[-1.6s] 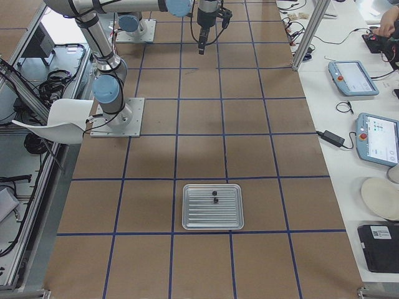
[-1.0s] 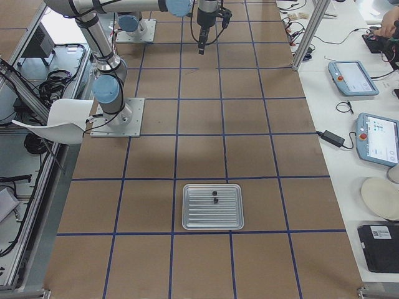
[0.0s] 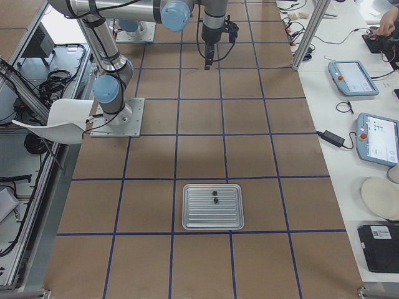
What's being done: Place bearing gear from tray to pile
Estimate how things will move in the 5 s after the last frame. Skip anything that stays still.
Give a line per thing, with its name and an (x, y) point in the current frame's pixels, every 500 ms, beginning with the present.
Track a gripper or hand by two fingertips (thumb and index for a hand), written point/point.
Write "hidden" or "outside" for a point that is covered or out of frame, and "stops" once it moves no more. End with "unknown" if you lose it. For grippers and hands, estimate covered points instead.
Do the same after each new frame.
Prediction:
human hand: (377, 31)/(373, 32) (379, 31)/(375, 33) (380, 31)/(376, 33) (380, 31)/(376, 33) (380, 31)/(376, 33) (380, 30)/(376, 33) (380, 30)/(376, 33) (380, 30)/(376, 32) (379, 30)/(376, 33) (379, 31)/(375, 34) (385, 37)/(381, 36)
robot's right gripper: (207, 56)/(207, 69) (204, 82)/(210, 98) (208, 118)/(221, 133) (209, 145)/(226, 157) (208, 165)/(228, 174) (208, 180)/(228, 185) (206, 187)/(225, 191) (206, 190)/(223, 192) (206, 191)/(223, 193) (209, 193)/(219, 194) (210, 194)/(216, 195)

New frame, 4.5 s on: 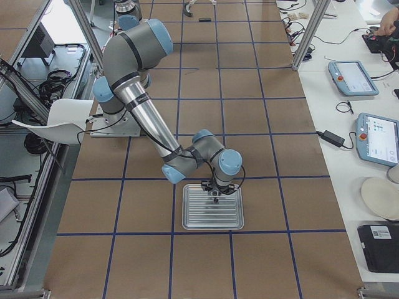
small black bearing gear: (214, 193) (214, 193) (223, 161) (231, 127) (229, 88) (220, 66) (212, 61) (207, 61) stops
human hand: (379, 31)/(375, 34) (385, 37)/(381, 36) (385, 32)/(381, 31) (385, 27)/(381, 26) (380, 23)/(375, 21) (377, 21)/(372, 19) stops
robot's left gripper: outside outside outside outside outside outside outside (207, 6)/(207, 15) (201, 18)/(201, 27) (202, 26)/(203, 35) (205, 38)/(205, 46)
robot's right gripper: (209, 193)/(219, 194) (210, 194)/(216, 195) (219, 174)/(225, 175) (229, 126)/(234, 128) (230, 82)/(233, 85) (217, 61)/(219, 64) (209, 58)/(210, 61) (205, 59)/(206, 62) (204, 55)/(206, 61) (212, 54)/(215, 64) (225, 69)/(227, 81)

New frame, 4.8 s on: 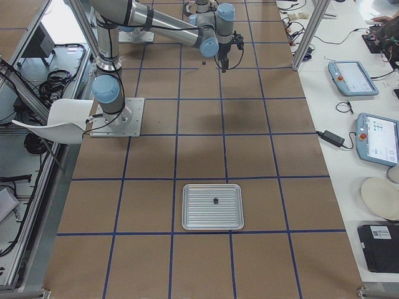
small black bearing gear: (204, 62) hidden hidden (204, 62) (204, 63) (204, 62) (210, 48) (215, 33) (219, 19) (211, 6) (209, 8)
small black bearing gear: (216, 201) (216, 201) (216, 201) (216, 201) hidden hidden hidden hidden (216, 205) (216, 206) (222, 170)
robot's left gripper: (202, 33)/(203, 41) (209, 45)/(209, 53) (209, 55)/(210, 64) (206, 57)/(207, 66) (205, 57)/(205, 66) (204, 58)/(204, 65) (205, 59)/(206, 62) (217, 39)/(217, 41) (218, 16)/(219, 18) (211, 6)/(211, 8) (208, 6)/(207, 10)
robot's right gripper: (220, 60)/(223, 72) (226, 77)/(226, 91) (226, 107)/(220, 122) (216, 141)/(208, 158) (216, 172)/(210, 190) (220, 185)/(216, 203) (219, 190)/(216, 206) (218, 193)/(215, 206) (216, 197)/(215, 204) (215, 200)/(214, 205) (223, 188)/(222, 192)

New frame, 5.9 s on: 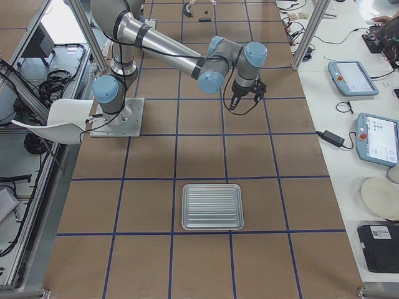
small black bearing gear: (232, 108) (222, 83) (212, 60) (206, 60) (204, 61) stops
robot's left gripper: outside/(218, 0) outside outside outside outside outside outside/(213, 3) (213, 23)/(215, 32) (209, 47)/(211, 56) (204, 54)/(205, 63) (203, 55)/(204, 64)
robot's right gripper: (233, 105)/(232, 109) (224, 72)/(223, 75) (214, 60)/(213, 62) (208, 58)/(206, 60) (204, 58)/(202, 60) (213, 54)/(208, 63) (217, 56)/(213, 68) (216, 49)/(214, 62) (214, 45)/(213, 57) (211, 49)/(210, 61) (213, 53)/(212, 65)

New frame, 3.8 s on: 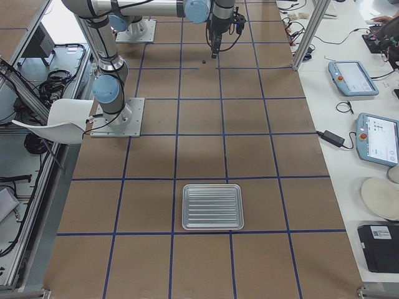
small black bearing gear: (204, 62) (204, 62) (204, 62) (205, 63) (209, 63) (213, 63) hidden hidden hidden hidden hidden
robot's left gripper: (211, 40)/(213, 49) (205, 52)/(207, 62) (203, 55)/(204, 64) (204, 57)/(205, 64) (204, 60)/(204, 62) (210, 51)/(211, 53) (218, 28)/(219, 30) (217, 13)/(218, 15) (214, 4)/(214, 6) stops
robot's right gripper: (215, 45)/(213, 57) (212, 47)/(211, 59) (211, 52)/(210, 64) (213, 53)/(213, 65) (214, 52)/(213, 64) (214, 52)/(214, 64) (216, 53)/(216, 64) (217, 52)/(216, 64) (217, 51)/(217, 63) (217, 47)/(216, 60) (217, 46)/(216, 59)

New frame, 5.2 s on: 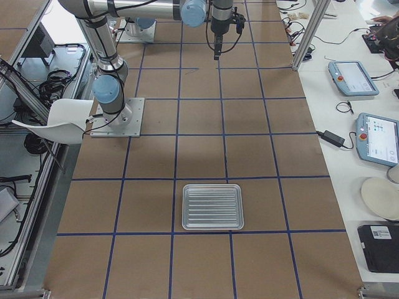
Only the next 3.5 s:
robot's left gripper: (211, 4)/(211, 6) (210, 5)/(210, 6) (207, 6)/(207, 9) outside/(211, 2) outside outside outside outside

